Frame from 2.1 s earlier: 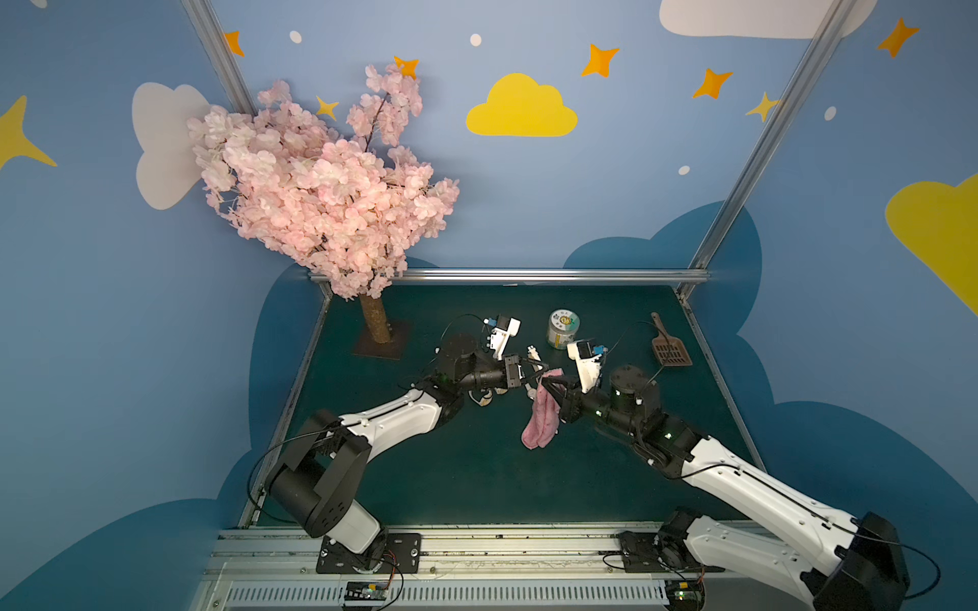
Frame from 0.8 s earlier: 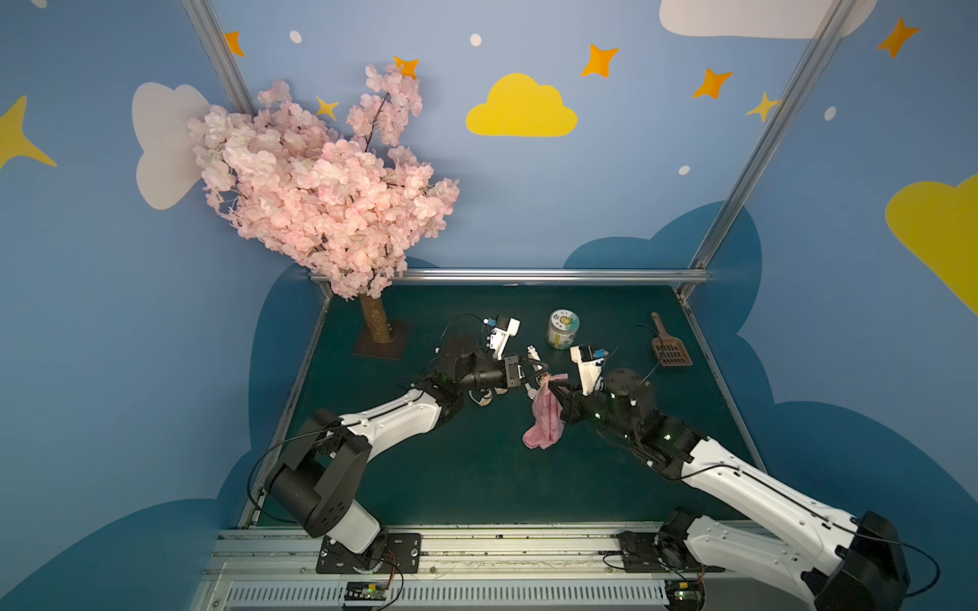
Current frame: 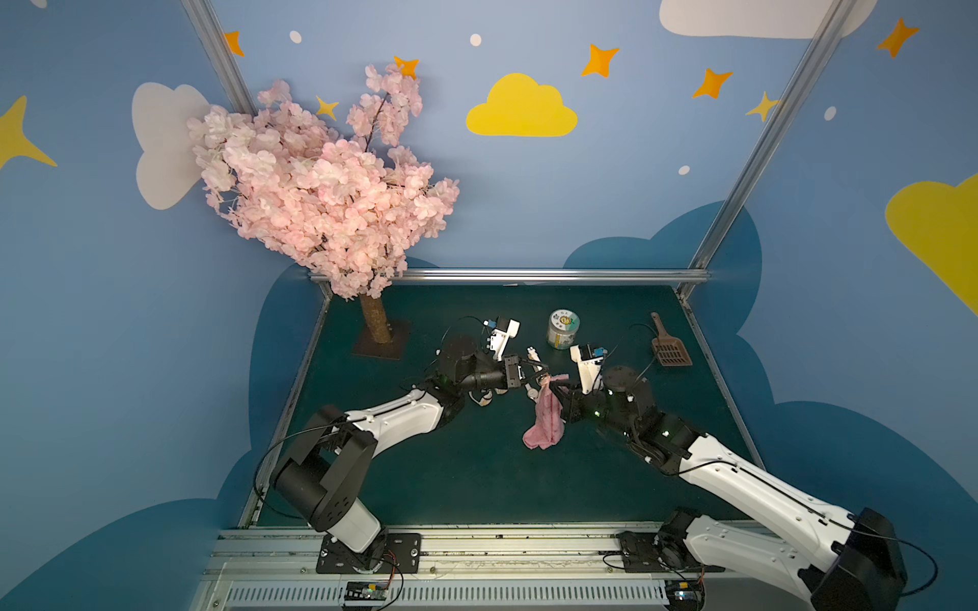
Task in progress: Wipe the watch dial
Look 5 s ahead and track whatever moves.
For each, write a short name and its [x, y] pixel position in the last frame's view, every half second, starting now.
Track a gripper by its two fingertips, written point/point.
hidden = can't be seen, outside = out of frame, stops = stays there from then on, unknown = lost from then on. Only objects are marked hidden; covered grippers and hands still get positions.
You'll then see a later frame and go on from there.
pink cloth: [546, 415] [544, 415] [542, 414] [547, 415] [575, 404] [659, 377] [665, 407] [665, 422] stops
white wristwatch: [541, 371] [541, 371] [539, 371] [541, 372] [542, 376] [558, 378] [581, 383] [582, 383] [571, 378] [562, 373] [553, 367]
left gripper: [547, 373]/[546, 365] [547, 373]/[546, 365] [546, 373]/[544, 365] [547, 373]/[546, 365] [550, 375]/[548, 367] [564, 377]/[562, 369] [587, 381]/[585, 373] [586, 377]/[584, 370] [574, 369]/[572, 362] [565, 364]/[564, 358] [557, 359]/[555, 353]
right gripper: [549, 385]/[552, 380] [544, 386]/[547, 382] [541, 383]/[544, 379] [552, 384]/[556, 380] [595, 374]/[600, 370] [667, 367]/[672, 360] [646, 412]/[651, 406] [636, 434]/[643, 427] [637, 439]/[650, 433] stops

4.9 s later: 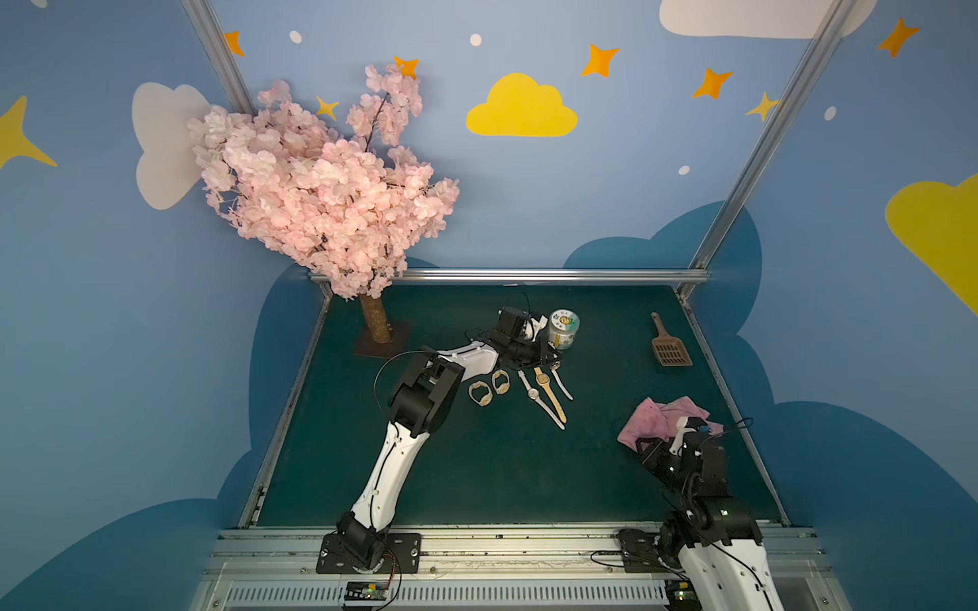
white wristwatch: [555, 368] [549, 362] [545, 361] [542, 360] [541, 359] [541, 360] [541, 360] [544, 362] [558, 372] [560, 384] [562, 386]
left gripper: [558, 360]/[556, 354] [552, 353]/[550, 347] [545, 349]/[548, 339] [538, 344]/[545, 333] [522, 346]/[529, 336] [510, 358]/[514, 347] [503, 372]/[508, 361] [501, 373]/[506, 363] [500, 376]/[504, 365] [497, 378]/[502, 365] [472, 387]/[482, 369]
right gripper: [636, 445]/[656, 438] [633, 446]/[653, 438] [628, 436]/[645, 425] [615, 425]/[630, 410] [587, 401]/[603, 387] [571, 386]/[585, 374] [560, 385]/[572, 374] [562, 388]/[567, 383] [575, 401]/[580, 397] [581, 408]/[588, 401] [592, 394]/[607, 382]

